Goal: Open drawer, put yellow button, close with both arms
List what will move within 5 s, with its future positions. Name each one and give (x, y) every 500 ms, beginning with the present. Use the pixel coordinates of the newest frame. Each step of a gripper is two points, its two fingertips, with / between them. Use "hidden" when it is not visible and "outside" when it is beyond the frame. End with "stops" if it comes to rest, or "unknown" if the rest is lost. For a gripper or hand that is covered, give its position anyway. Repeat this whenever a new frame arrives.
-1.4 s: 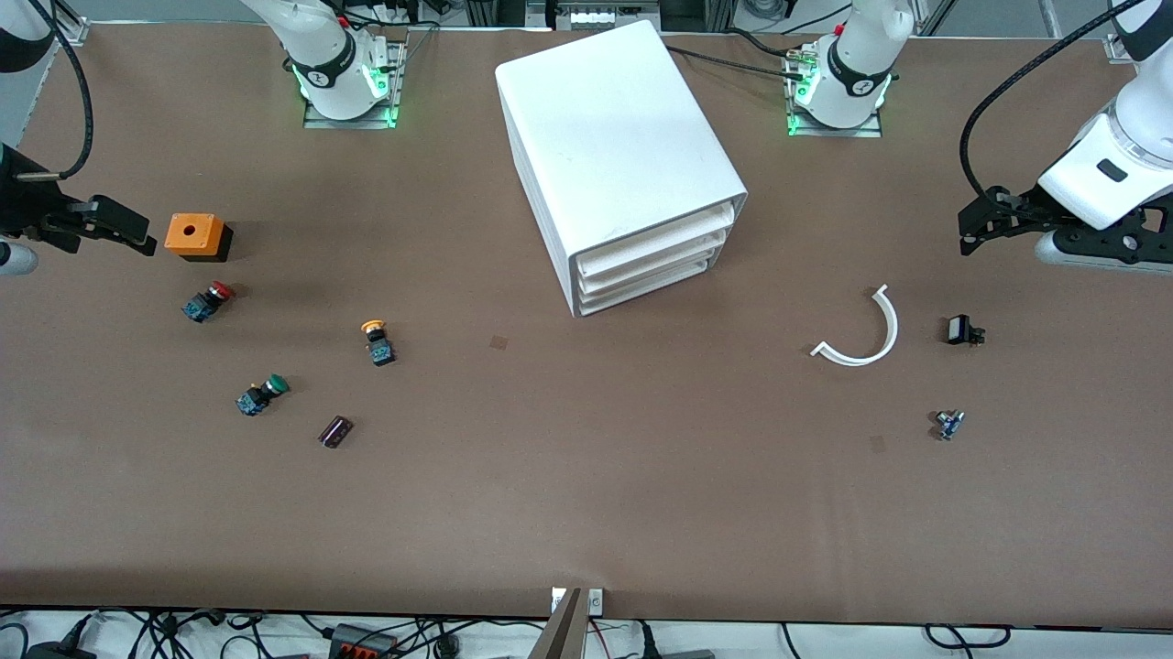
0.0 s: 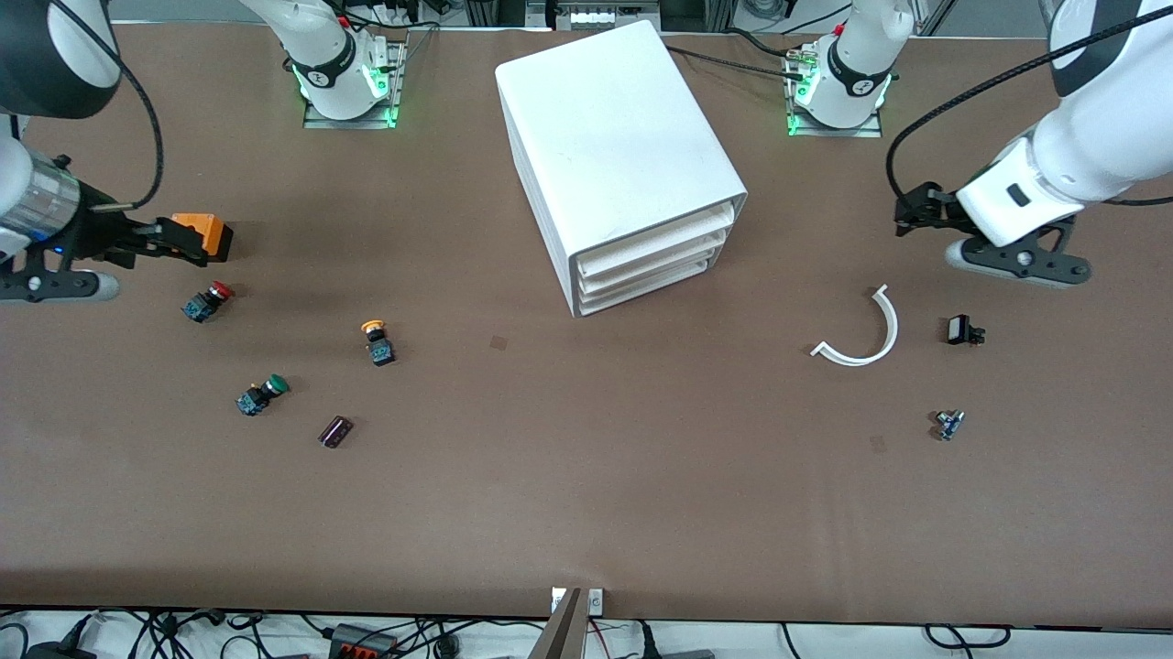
yellow push button: (378, 342) (378, 342) (378, 342) (378, 342) (378, 342) (378, 342) (380, 342) (375, 349) (356, 348) (367, 332) (482, 298)
white drawer: (627, 167) (627, 167) (627, 167) (627, 167) (627, 167) (627, 167) (632, 182) (646, 217) (653, 236) stops
robot's left gripper: (900, 230)/(968, 244) (790, 227)/(837, 247) (715, 253)/(733, 285) (689, 244)/(691, 274) (676, 223)/(678, 250) (672, 228)/(672, 235) (673, 236)/(673, 240) (688, 280)/(688, 283) (696, 299)/(696, 302) (716, 314)/(716, 328) (753, 309)/(774, 324)
robot's right gripper: (136, 263)/(203, 261) (216, 302)/(276, 295) (293, 333)/(347, 319) (331, 350)/(380, 336) (344, 348)/(390, 334) (357, 345)/(396, 332) (363, 344)/(391, 334) (365, 355)/(385, 348) (338, 363)/(361, 356) (353, 346)/(378, 337) (468, 295)/(494, 283)

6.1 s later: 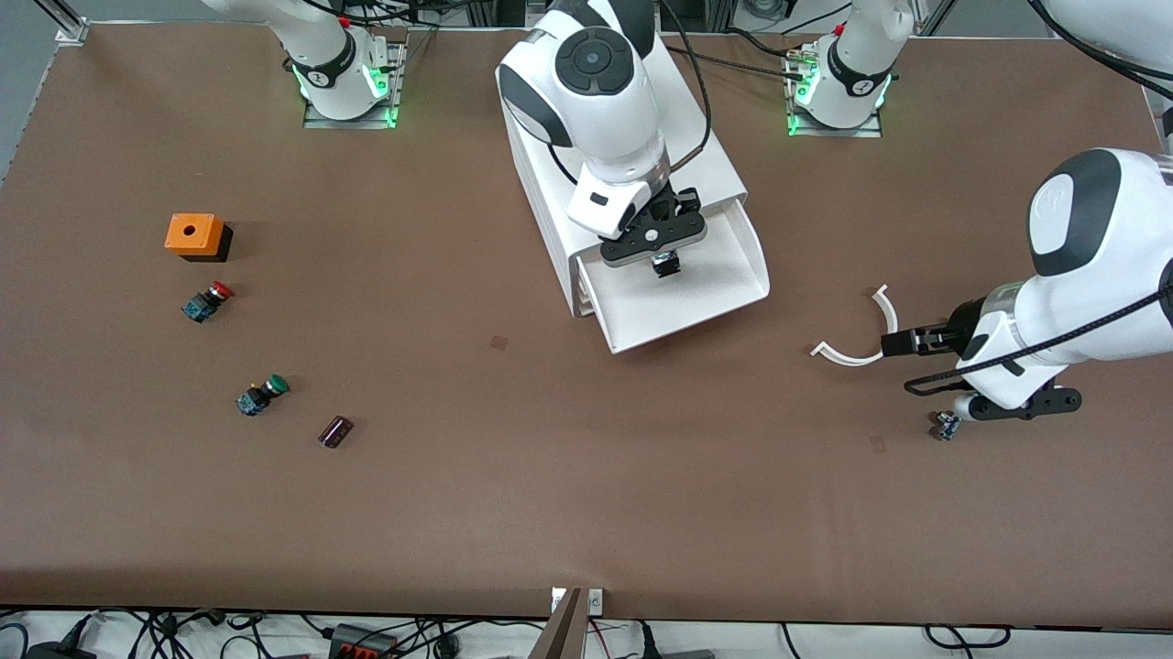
yellow push button: (663, 256) (662, 264) (662, 269) (662, 269) (662, 269) (662, 269) (657, 261) (653, 253) (645, 234) hidden hidden
white drawer: (658, 243) (658, 243) (658, 243) (658, 243) (658, 243) (658, 243) (654, 234) (649, 223) (637, 193) (629, 173) (627, 167)
robot's left gripper: (885, 349)/(946, 343) (883, 369)/(942, 363) (882, 370)/(942, 363) (876, 368)/(936, 363) (830, 380)/(890, 371) (712, 369)/(767, 354) (677, 351)/(731, 337) (662, 324)/(714, 305) (647, 292)/(697, 273) (628, 269)/(679, 254) (627, 268)/(678, 252)
robot's right gripper: (647, 251)/(672, 243) (643, 262)/(668, 255) (639, 265)/(675, 254) (625, 265)/(683, 249) (521, 298)/(588, 292) (347, 336)/(414, 336) (231, 353)/(296, 363) (161, 348)/(225, 361) (45, 302)/(116, 309) (31, 274)/(109, 277) (56, 264)/(130, 267)

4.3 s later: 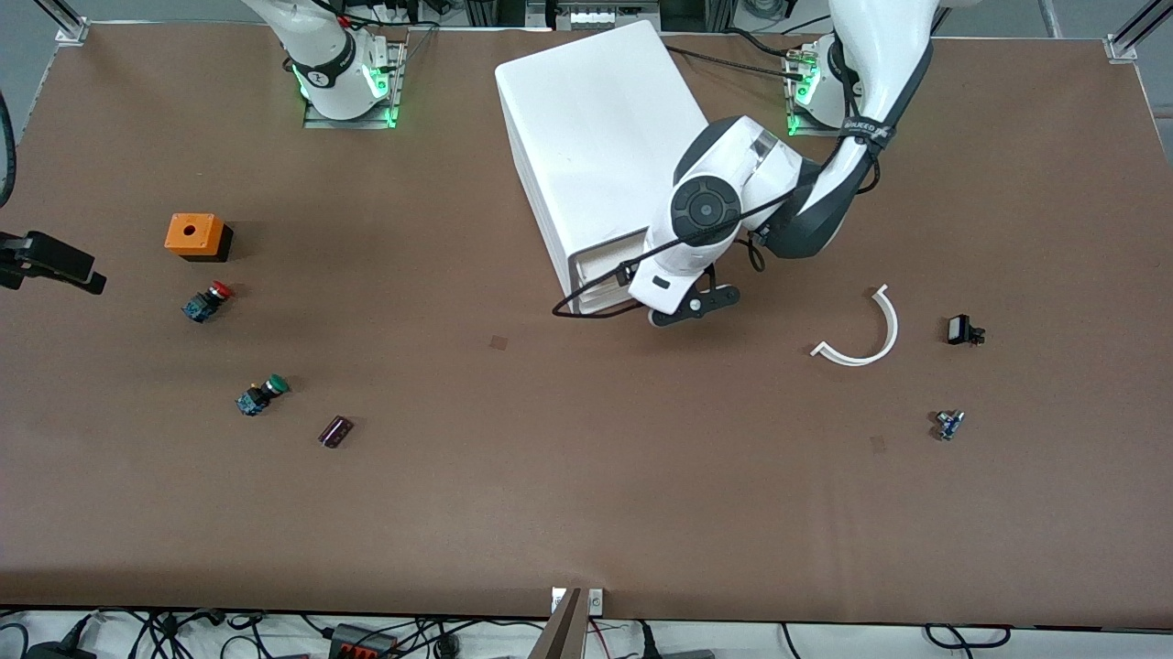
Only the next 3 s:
robot's left gripper: (634, 277)/(685, 260) (626, 267)/(677, 252) (648, 287)/(701, 270) (771, 322)/(834, 311) (873, 303)/(943, 300) (977, 249)/(1053, 252) (985, 248)/(1060, 250)
robot's right gripper: (24, 283)/(101, 287) (45, 265)/(121, 268) (67, 254)/(140, 257) (65, 247)/(138, 250) (67, 244)/(139, 247) stops

